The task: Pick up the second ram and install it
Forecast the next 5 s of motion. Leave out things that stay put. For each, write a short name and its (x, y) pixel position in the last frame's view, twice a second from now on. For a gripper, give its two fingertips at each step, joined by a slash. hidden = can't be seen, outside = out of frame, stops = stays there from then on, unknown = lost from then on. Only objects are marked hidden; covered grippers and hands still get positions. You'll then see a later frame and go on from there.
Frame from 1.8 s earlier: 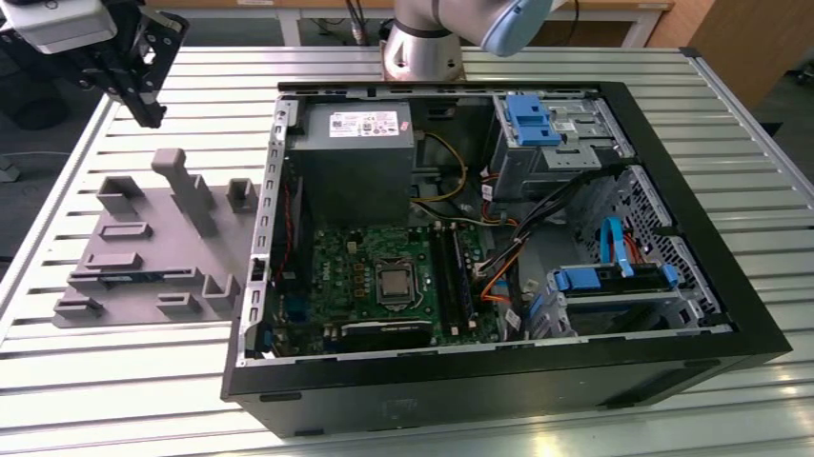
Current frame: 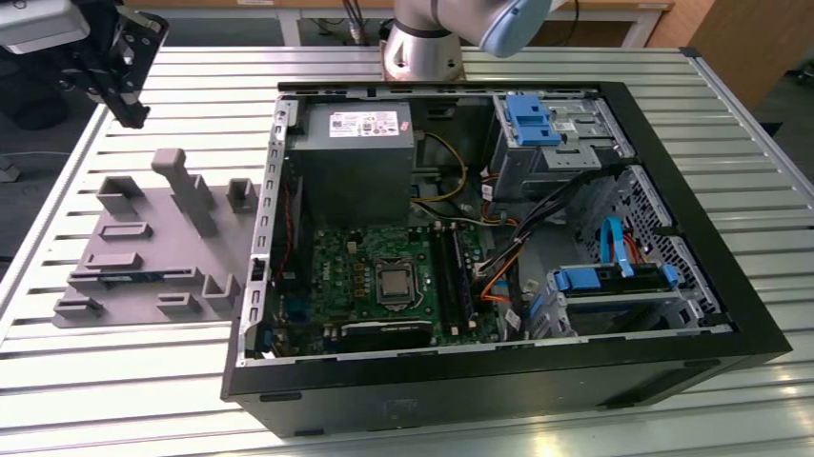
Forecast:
gripper: (141, 127)/(140, 127) (134, 127)/(134, 127) (131, 127)/(131, 127) (129, 128)/(128, 128) (120, 133)/(119, 133) (108, 134)/(107, 134) (107, 134)/(106, 134) (105, 134)/(104, 134) (101, 134)/(101, 134) (93, 134)/(92, 134) (80, 136)/(80, 136)

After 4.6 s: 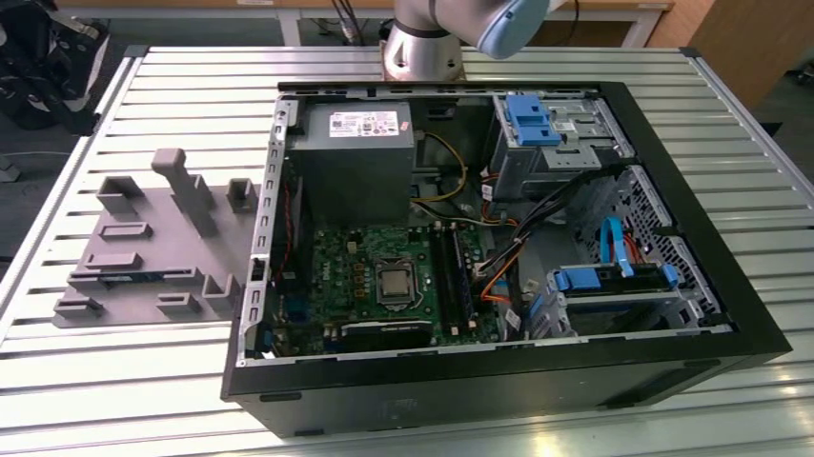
gripper: (91, 134)/(91, 134) (78, 138)/(77, 138) (70, 145)/(69, 145) (63, 147)/(62, 147) (56, 149)/(56, 149) (51, 151)/(50, 151) stops

